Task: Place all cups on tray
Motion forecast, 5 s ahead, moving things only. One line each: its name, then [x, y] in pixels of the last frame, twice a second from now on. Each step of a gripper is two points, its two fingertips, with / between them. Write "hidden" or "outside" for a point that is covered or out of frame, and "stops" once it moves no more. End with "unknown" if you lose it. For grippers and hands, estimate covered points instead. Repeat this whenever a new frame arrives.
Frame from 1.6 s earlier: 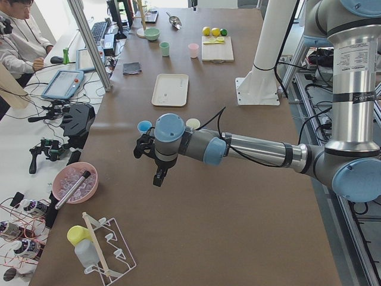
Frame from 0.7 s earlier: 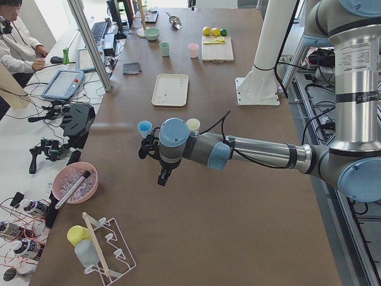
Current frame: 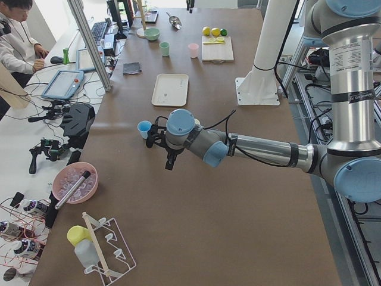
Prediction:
cream cup: [193, 127] [193, 127] [193, 127] [193, 127] [193, 127] [193, 125] [193, 124] [189, 112] [183, 95] [174, 89] [172, 92]
pink cup: [193, 51] [193, 51] [193, 51] [193, 51] [193, 51] [192, 50] [190, 50] hidden hidden hidden [178, 73]
robot's left gripper: [169, 165]/[175, 146] [179, 144]/[181, 127] [184, 131]/[185, 115] [187, 127]/[187, 112] [191, 132]/[192, 119] [192, 136]/[192, 125] [193, 131]/[193, 130] [189, 111]/[190, 111] [179, 94]/[179, 94] [172, 94]/[172, 94] [162, 106]/[163, 95]
robot's right gripper: [191, 15]/[189, 12] [193, 28]/[191, 25] [194, 42]/[192, 38] [193, 46]/[191, 42] [193, 48]/[192, 45] [194, 48]/[194, 48] [192, 47]/[192, 47] [184, 49]/[184, 49] [180, 60]/[180, 60] [179, 69]/[178, 68] [171, 56]/[172, 52]

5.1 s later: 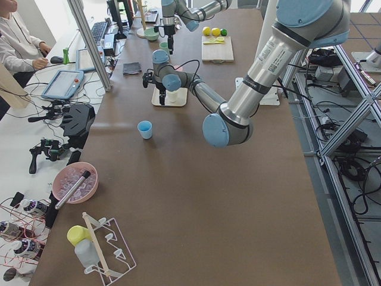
blue cup: [145, 129] [145, 129] [145, 129] [145, 129] [145, 129] [145, 129] [146, 122] [149, 108] [152, 94] [156, 93] [158, 94]
green cup: [164, 49] [164, 49] [164, 49] [164, 49] [163, 50] [160, 52] [160, 57] [163, 64] [165, 71] hidden hidden
robot's left gripper: [160, 107]/[161, 96] [147, 116]/[149, 104] [140, 125]/[143, 112] [138, 128]/[141, 116] [133, 136]/[137, 124] [135, 139]/[140, 128] [144, 136]/[145, 133] [142, 116]/[143, 116] [150, 98]/[150, 98] [158, 97]/[158, 97] [150, 101]/[153, 93]
robot's right gripper: [170, 53]/[171, 49] [164, 41]/[165, 37] [164, 42]/[165, 37] [167, 45]/[168, 41] [167, 46]/[167, 45] [163, 48]/[163, 47] [162, 55]/[162, 54] [165, 62]/[165, 62] [168, 67]/[168, 66] [164, 60]/[166, 57] [163, 43]/[165, 40]

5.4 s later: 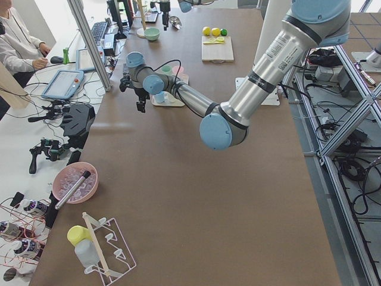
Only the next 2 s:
robot's left gripper: [144, 112]/[149, 100] [139, 139]/[147, 126] [150, 167]/[160, 151] [154, 170]/[163, 154] [155, 165]/[163, 149]
robot's right gripper: [166, 33]/[168, 30] [173, 20]/[173, 16] [180, 11]/[179, 7] stops

